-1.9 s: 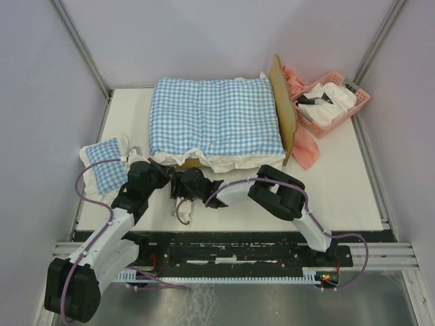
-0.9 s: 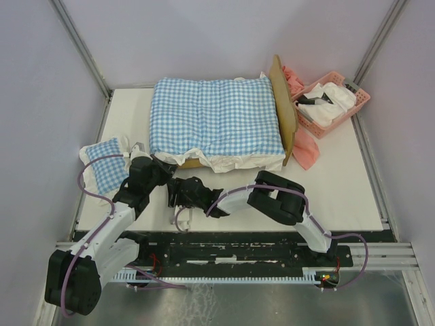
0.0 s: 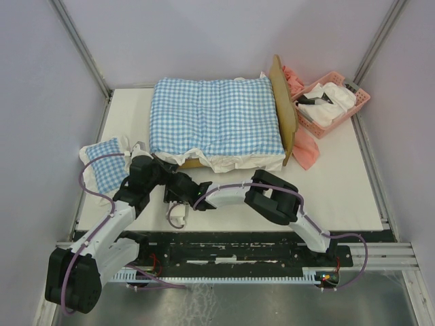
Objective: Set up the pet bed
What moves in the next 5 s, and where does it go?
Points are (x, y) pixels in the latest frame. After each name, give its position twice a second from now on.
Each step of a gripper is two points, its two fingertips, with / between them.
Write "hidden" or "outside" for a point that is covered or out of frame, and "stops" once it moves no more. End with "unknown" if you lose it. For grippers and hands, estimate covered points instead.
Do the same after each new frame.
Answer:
robot's left gripper: (177, 166)/(177, 166) (177, 166)/(177, 166) (177, 166)/(177, 166) (172, 169)/(172, 169) (165, 174)/(165, 174) (163, 183)/(163, 183) (164, 188)/(164, 188) (164, 189)/(164, 189) (155, 186)/(158, 183) (158, 174)/(161, 172) (160, 170)/(163, 167)
robot's right gripper: (178, 176)/(167, 175) (172, 178)/(172, 178) (173, 191)/(173, 191) (179, 175)/(179, 175) (185, 170)/(185, 170) (178, 173)/(178, 173) (176, 169)/(176, 169) stops

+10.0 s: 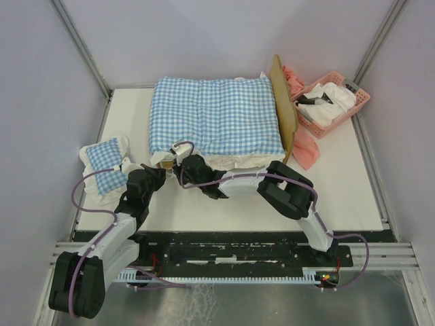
robot's left gripper: (163, 169)/(163, 169) (163, 168)/(163, 168) (163, 168)/(163, 168) (163, 168)/(163, 168) (163, 168)/(163, 168) (162, 170)/(162, 170) (162, 170)/(162, 170) (157, 174)/(160, 170) (153, 178)/(156, 170) (155, 176)/(157, 168) (156, 175)/(157, 170)
robot's right gripper: (174, 170)/(174, 170) (169, 169)/(169, 169) (172, 167)/(172, 167) (168, 173)/(168, 173) (171, 170)/(171, 170) (172, 170)/(172, 170) (170, 171)/(170, 171) stops

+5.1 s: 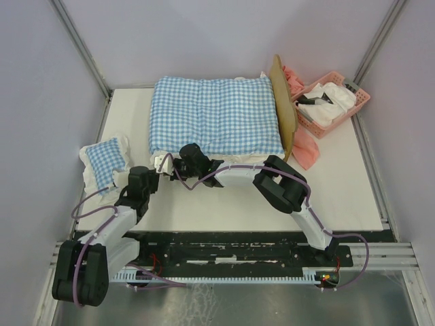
robot's left gripper: (156, 175)/(157, 170) (156, 168)/(156, 168) (156, 168)/(156, 168) (152, 169)/(152, 169) (152, 166)/(152, 166) (154, 167)/(154, 167) (154, 166)/(154, 166) (150, 159)/(150, 159) (148, 154)/(148, 154) (144, 156)/(144, 156) (138, 163)/(138, 163)
robot's right gripper: (167, 172)/(167, 172) (171, 179)/(171, 172) (171, 189)/(166, 182) (174, 182)/(169, 178) (166, 180)/(162, 179) (163, 175)/(157, 174) (160, 173)/(160, 173) (165, 172)/(165, 172) (167, 174)/(167, 174) (170, 173)/(170, 173) (170, 167)/(170, 167)

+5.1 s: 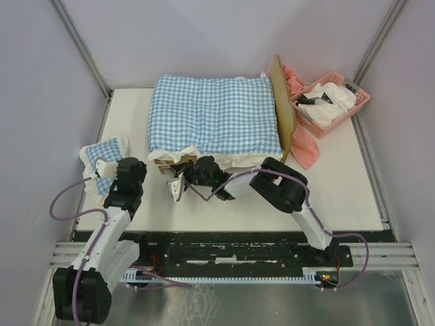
robot's left gripper: (138, 164)/(138, 164) (135, 170)/(135, 170) (134, 174)/(134, 174) (135, 182)/(136, 178) (129, 160)/(134, 150) (150, 155)/(159, 148) (147, 166)/(153, 161) (148, 163)/(156, 157) (145, 163)/(151, 156) (149, 172)/(152, 166) (151, 165)/(153, 161)
robot's right gripper: (171, 167)/(171, 167) (170, 162)/(170, 162) (170, 159)/(170, 159) (173, 166)/(174, 162) (179, 184)/(183, 161) (183, 150)/(200, 133) (184, 162)/(188, 157) (186, 166)/(186, 166) (180, 173)/(181, 157) (171, 165)/(171, 165) (169, 161)/(169, 161)

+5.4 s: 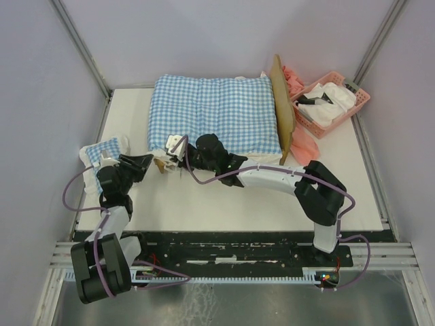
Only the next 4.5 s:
robot's left gripper: (149, 160)/(152, 155) (150, 153)/(150, 152) (148, 164)/(148, 164) (147, 162)/(147, 162) (147, 162)/(147, 162) (148, 162)/(148, 162) (145, 161)/(145, 161) (131, 162)/(135, 155) (162, 158)/(168, 153) (174, 175)/(180, 169)
robot's right gripper: (170, 159)/(171, 156) (175, 164)/(176, 161) (177, 160)/(179, 156) (182, 169)/(186, 156) (185, 171)/(183, 156) (178, 171)/(178, 171) (181, 181)/(181, 177) (197, 176)/(201, 161) (199, 164)/(199, 164) (202, 166)/(202, 166)

